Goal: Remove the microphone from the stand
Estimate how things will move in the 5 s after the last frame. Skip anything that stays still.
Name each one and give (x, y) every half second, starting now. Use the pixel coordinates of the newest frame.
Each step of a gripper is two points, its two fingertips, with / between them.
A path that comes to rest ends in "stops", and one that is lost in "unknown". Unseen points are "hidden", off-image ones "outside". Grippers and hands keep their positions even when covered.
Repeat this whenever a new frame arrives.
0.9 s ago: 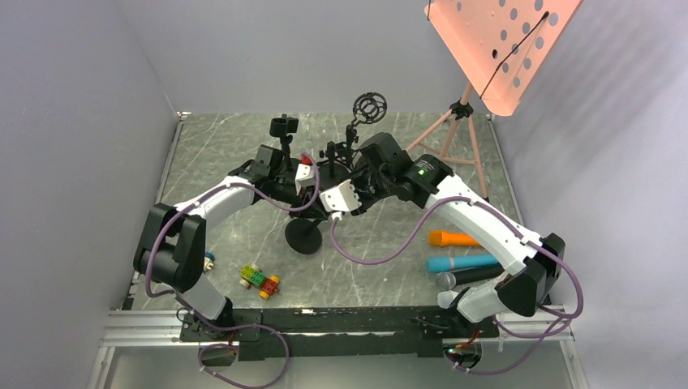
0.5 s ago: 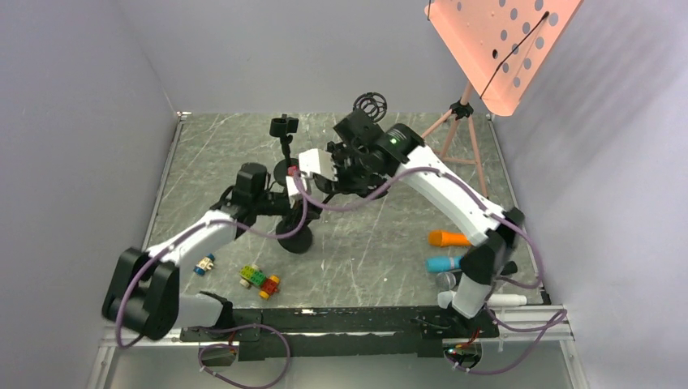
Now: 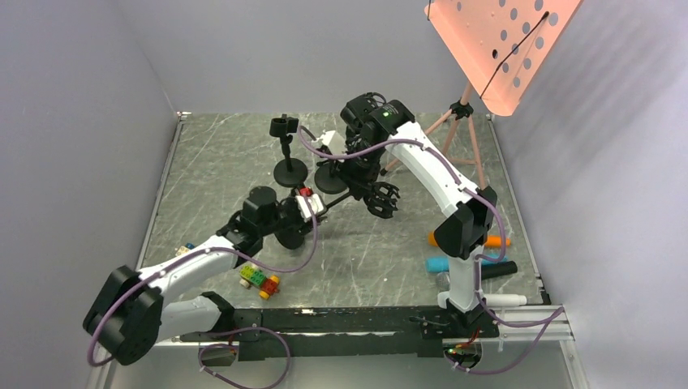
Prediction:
small white toy block car with blue wheels: (187, 254) (202, 262) (203, 262) (203, 262) hidden (202, 262) (202, 262) hidden hidden (202, 262) (202, 262)
robot's left gripper: (317, 196)/(326, 216) (311, 201)/(315, 224) (330, 216)/(329, 225) (322, 198)/(324, 203) (320, 193)/(331, 211) (316, 202)/(320, 219) (330, 218)/(330, 219) (322, 191)/(325, 195) (314, 186)/(324, 206) (329, 206)/(328, 223) (328, 213)/(323, 226)
robot's right gripper: (356, 198)/(360, 189) (360, 204)/(358, 191) (354, 198)/(350, 185) (343, 183)/(344, 171) (352, 186)/(358, 177) (354, 201)/(353, 188) (349, 194)/(347, 182) (349, 176)/(355, 169) (354, 179)/(357, 169) (354, 202)/(352, 190) (353, 189)/(351, 178)

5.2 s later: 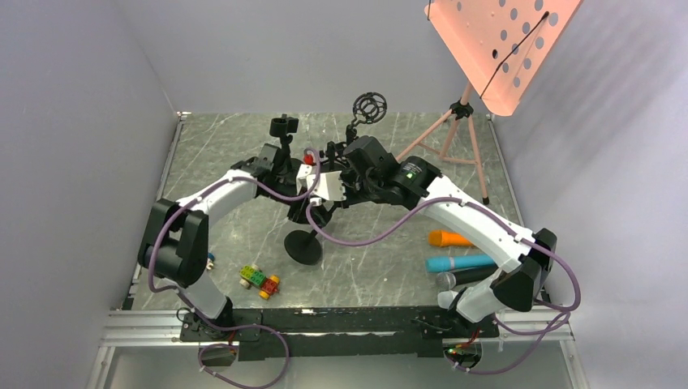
black round-base microphone stand with shock mount: (331, 218) (347, 208) (355, 201) (366, 200) (363, 208) (363, 211) stops
small white toy block car with blue wheels: (202, 262) (203, 264) hidden hidden (185, 255) (185, 255) (185, 255) (185, 255) (185, 255) (185, 255) hidden
robot's left gripper: (328, 217)/(326, 225) (336, 209)/(337, 214) (337, 192)/(345, 207) (308, 177)/(322, 196) (295, 186)/(311, 204) (271, 191)/(292, 206) (270, 196)/(292, 210) (267, 196)/(290, 212) (267, 197)/(290, 213) (261, 195)/(287, 210) (260, 169)/(290, 186)
robot's right gripper: (353, 189)/(351, 178) (359, 181)/(360, 169) (370, 177)/(375, 169) (378, 171)/(381, 161) (374, 180)/(371, 169) (363, 191)/(359, 180) (363, 195)/(361, 184) (361, 201)/(360, 191) (360, 200)/(359, 190) (355, 219)/(354, 187) (364, 162)/(382, 136)

